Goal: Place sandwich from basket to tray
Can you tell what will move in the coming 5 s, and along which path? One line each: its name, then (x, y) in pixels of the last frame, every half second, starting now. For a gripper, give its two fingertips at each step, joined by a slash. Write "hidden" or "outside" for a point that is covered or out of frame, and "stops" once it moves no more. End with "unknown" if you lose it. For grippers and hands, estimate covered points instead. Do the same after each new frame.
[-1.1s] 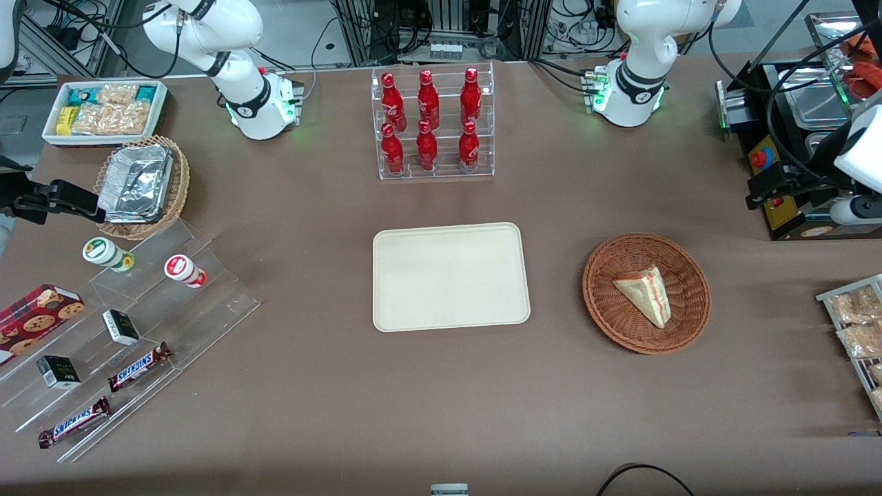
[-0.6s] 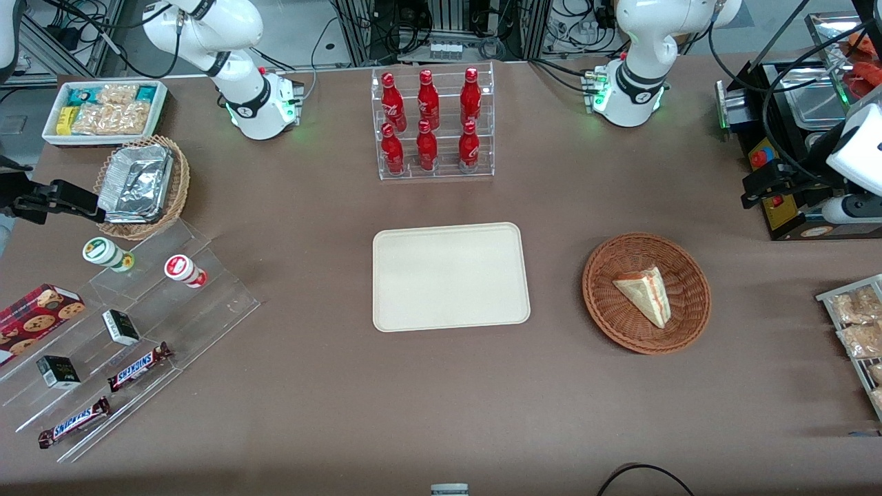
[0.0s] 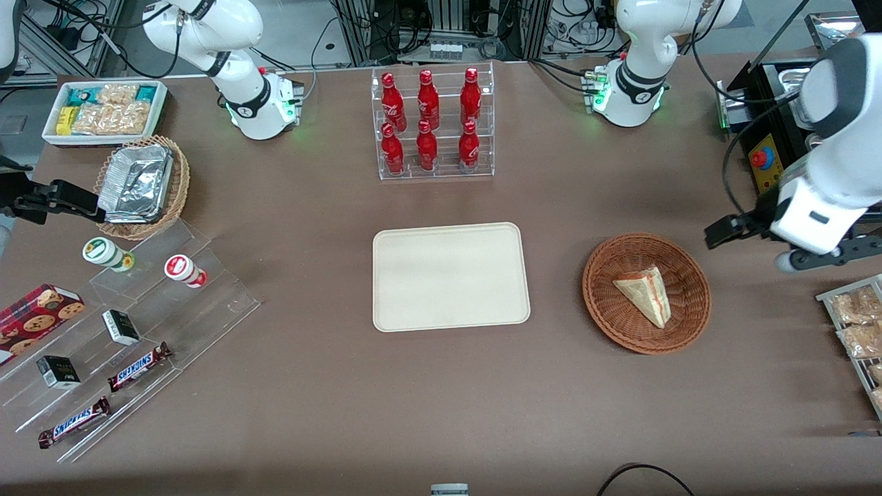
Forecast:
triangular sandwich: (645, 295) (645, 295) (645, 295) (645, 295) (645, 295) (648, 295) (656, 272) (568, 261) (492, 271) (464, 277) (455, 277)
gripper: (712, 243)/(760, 233) (668, 274)/(702, 253) (649, 280)/(680, 260) (640, 288)/(669, 269) (632, 290)/(658, 273) (641, 286)/(651, 280) (651, 256)/(658, 253) (560, 235)/(568, 233) (482, 248)/(490, 246) (453, 258)/(460, 257) (451, 263)/(458, 263)

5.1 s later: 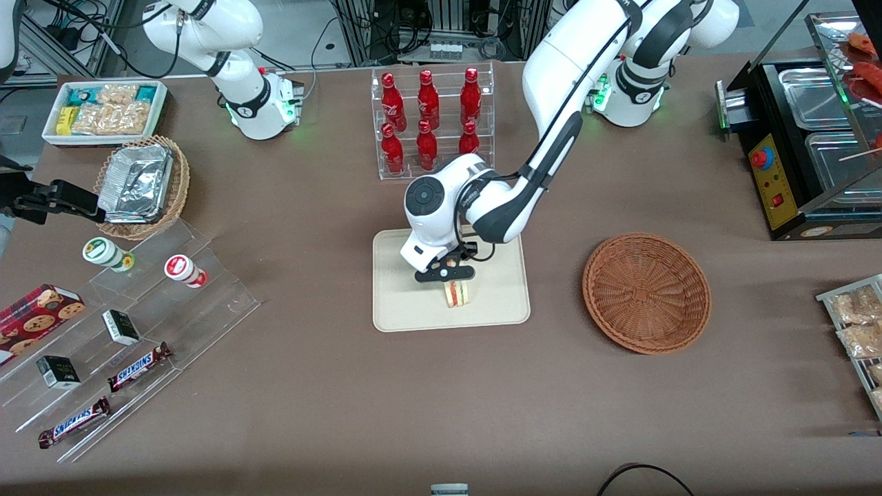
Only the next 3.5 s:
gripper: (450, 263)/(457, 263) (437, 265)/(463, 262) (467, 271)/(508, 258) (585, 249)/(632, 228) (695, 211)/(750, 200) (764, 186)/(822, 186) (746, 186)/(804, 189) (756, 204)/(816, 205)

